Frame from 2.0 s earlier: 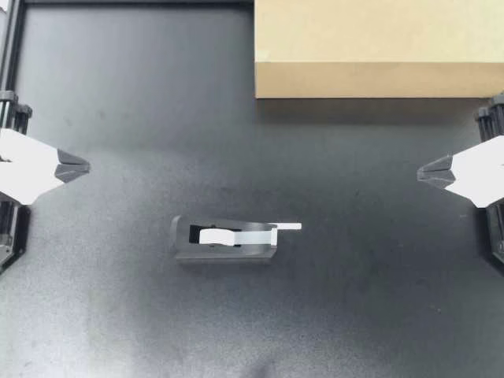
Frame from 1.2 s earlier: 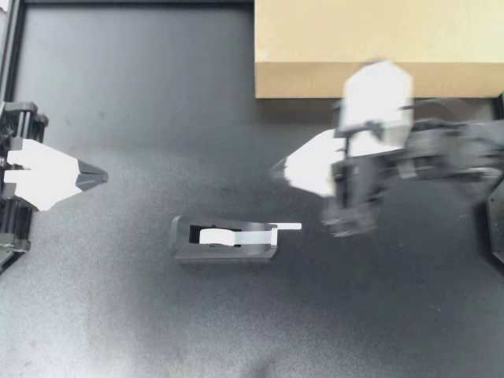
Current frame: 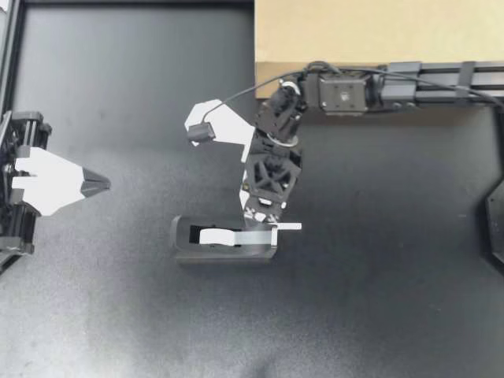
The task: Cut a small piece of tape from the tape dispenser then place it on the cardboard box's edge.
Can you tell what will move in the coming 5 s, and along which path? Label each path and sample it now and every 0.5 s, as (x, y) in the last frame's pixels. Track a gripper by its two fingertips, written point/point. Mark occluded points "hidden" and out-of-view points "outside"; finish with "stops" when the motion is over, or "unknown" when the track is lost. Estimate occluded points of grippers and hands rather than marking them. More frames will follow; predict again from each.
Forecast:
small piece of translucent tape: (260, 237) (260, 237) (260, 237) (260, 238) (259, 242) (278, 239) (295, 237) (295, 241) (294, 209) (278, 161) (254, 180)
robot's left gripper: (92, 184)/(92, 184) (93, 186)/(93, 186) (93, 186)/(93, 186) (93, 186)/(93, 186) (93, 186)/(93, 186) (93, 187)/(93, 187) (93, 187)/(93, 187) (97, 189)/(97, 189) (128, 190)/(127, 201) (169, 169)/(169, 205) (211, 168)/(212, 203)
robot's right gripper: (249, 223)/(250, 219) (251, 238)/(256, 220) (251, 242)/(256, 227) (253, 239)/(254, 234) (248, 241)/(248, 240) (272, 237)/(272, 237) (288, 234)/(288, 234) (290, 239)/(290, 239) (290, 203)/(290, 202) (274, 158)/(274, 158) (248, 177)/(248, 176)

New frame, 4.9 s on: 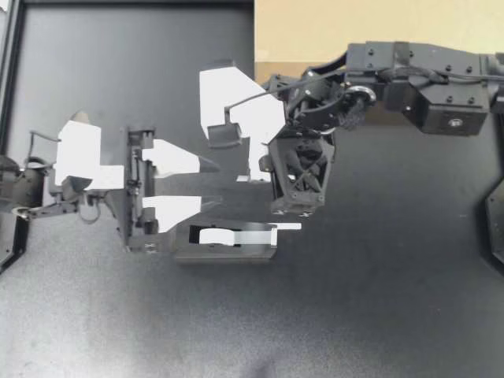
small piece of translucent tape: (256, 180) (245, 181) (244, 183) (244, 185) (247, 134) (254, 72) (259, 57) stops
robot's left gripper: (207, 169)/(208, 204) (218, 169)/(220, 203) (220, 186)/(220, 187) (220, 186)/(220, 187) (226, 142)/(226, 143) (238, 80)/(238, 80) (244, 60)/(244, 60) (244, 63)/(244, 62) (242, 61)/(242, 61) (242, 61)/(242, 60) (232, 62)/(248, 59)
robot's right gripper: (252, 175)/(252, 174) (241, 178)/(241, 177) (241, 182)/(241, 181) (242, 197)/(241, 164) (265, 140)/(270, 108) (284, 88)/(292, 66) (283, 52)/(283, 51) (273, 49)/(273, 49) (275, 48)/(275, 47) (266, 41)/(267, 41) (266, 41)/(266, 40)

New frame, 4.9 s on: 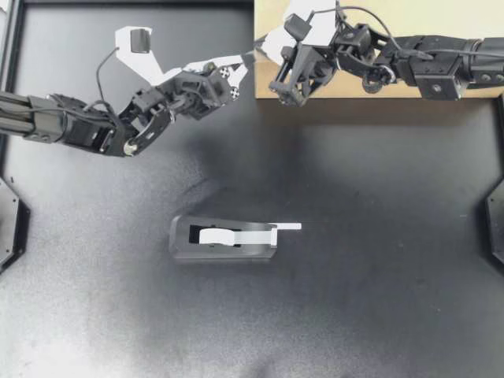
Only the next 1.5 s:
robot's left gripper: (234, 61)/(249, 59) (215, 78)/(230, 79) (206, 126)/(215, 153) (204, 150)/(208, 183)
robot's right gripper: (266, 41)/(267, 40) (264, 25)/(264, 24) (265, 113)/(265, 112) (293, 160)/(293, 159)

